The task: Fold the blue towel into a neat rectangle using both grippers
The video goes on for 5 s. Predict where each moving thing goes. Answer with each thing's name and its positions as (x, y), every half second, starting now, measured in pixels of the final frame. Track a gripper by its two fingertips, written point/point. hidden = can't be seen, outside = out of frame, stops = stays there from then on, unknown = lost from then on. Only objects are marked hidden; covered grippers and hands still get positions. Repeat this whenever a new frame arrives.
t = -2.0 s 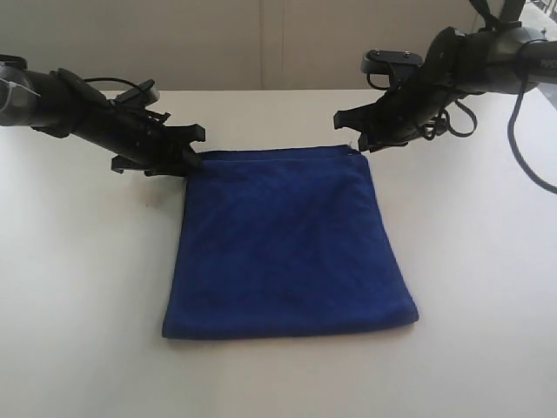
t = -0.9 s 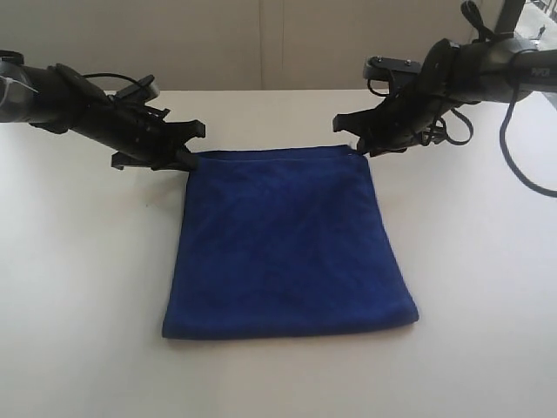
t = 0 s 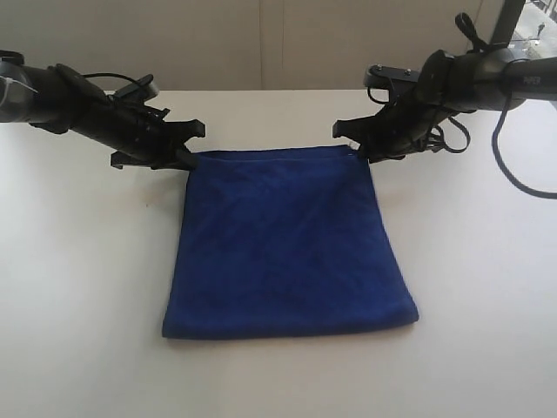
blue towel: (284, 247) (285, 246) (288, 221) (286, 209) (285, 213) (285, 213) (285, 213) (285, 214) (285, 215) (284, 221) (282, 225)
robot's left gripper: (193, 166)/(195, 166) (192, 160)/(195, 159) (195, 125)/(197, 124) (187, 134)/(190, 133) (174, 139)/(201, 131) (164, 140)/(190, 134) (161, 185)/(163, 184) (220, 220)/(223, 220) (214, 270)/(217, 270) (210, 278)/(212, 278) (205, 280)/(208, 280)
robot's right gripper: (355, 156)/(367, 158) (362, 148)/(363, 148) (366, 112)/(366, 112) (364, 128)/(364, 128) (355, 123)/(376, 125) (366, 119)/(380, 120) (404, 189)/(404, 189) (374, 228)/(374, 228) (378, 261)/(378, 261) (379, 275)/(379, 275) (375, 278)/(375, 278)

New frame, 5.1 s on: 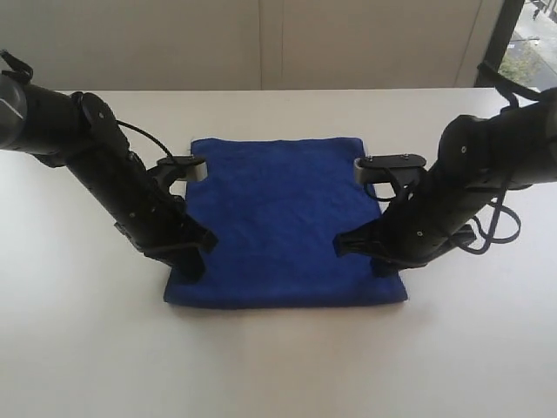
blue towel: (282, 226) (282, 226) (282, 226) (282, 227) (281, 230) (279, 231) (279, 231) (279, 231) (278, 233) (273, 234) (275, 251)
robot's left gripper: (203, 276)/(205, 277) (196, 237)/(198, 239) (181, 286)/(181, 289) (189, 272)/(187, 308) (190, 306)/(189, 327) (188, 321)/(188, 324) (189, 296)/(186, 329) (188, 302)/(186, 330) (187, 313)/(186, 317) (177, 293)/(177, 297) (157, 311)/(156, 316)
robot's right gripper: (374, 272)/(374, 272) (402, 222)/(403, 221) (395, 277)/(398, 268) (389, 307)/(393, 273) (387, 310)/(389, 292) (388, 301)/(388, 299) (388, 301)/(388, 299) (388, 300)/(388, 298) (387, 298)/(387, 297) (392, 281)/(392, 279) (402, 309)/(402, 307)

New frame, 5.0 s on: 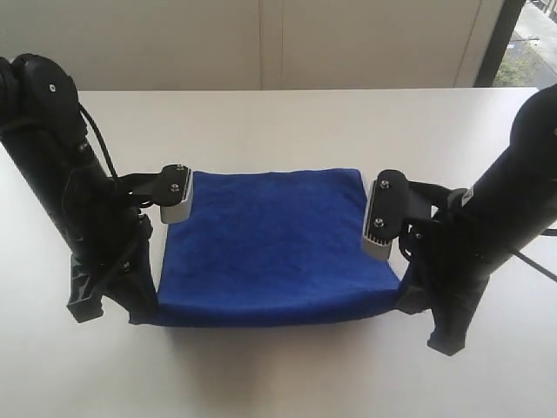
blue towel: (275, 251) (272, 233) (271, 215) (271, 205) (271, 198) stops
robot's left gripper: (157, 311)/(156, 316) (177, 222)/(178, 226) (190, 148)/(191, 152) (189, 144)/(191, 148) (190, 142)/(192, 146) (190, 139)/(192, 142) (183, 140)/(185, 144) (181, 137)/(188, 149) (177, 133)/(192, 158) (141, 125)/(143, 126) (115, 178)/(118, 178)
robot's right gripper: (402, 309)/(402, 307) (376, 207)/(376, 205) (365, 170)/(366, 168) (355, 158)/(355, 157) (357, 151)/(358, 150) (353, 145)/(354, 144) (353, 144)/(353, 143) (349, 148)/(357, 137) (352, 144)/(373, 123) (380, 106)/(381, 106) (410, 173)/(411, 173)

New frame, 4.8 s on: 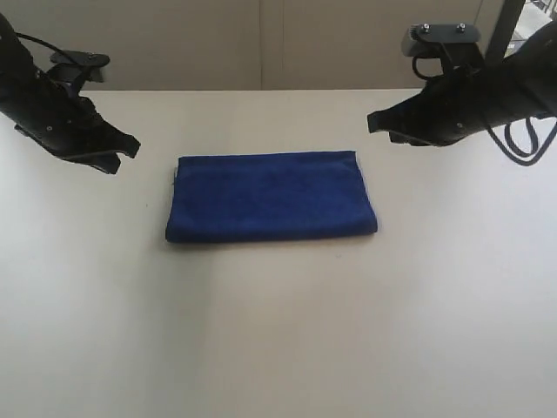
robot's left gripper: (115, 166)/(117, 166) (125, 199)/(128, 199) (148, 189)/(151, 189) (183, 197)/(185, 196) (198, 201)/(200, 200) (200, 210)/(202, 210) (200, 210)/(202, 209) (198, 191)/(200, 191) (143, 142)/(145, 142) (52, 152)/(55, 152) outside
robot's right gripper: (391, 137)/(391, 137) (411, 186)/(411, 186) (381, 176)/(383, 177) (357, 186)/(361, 186) (344, 204)/(344, 204) (348, 212)/(348, 212) (349, 213)/(349, 213) (349, 201)/(350, 201) (379, 130)/(379, 130) (439, 152)/(440, 152) (532, 154)/(532, 154)

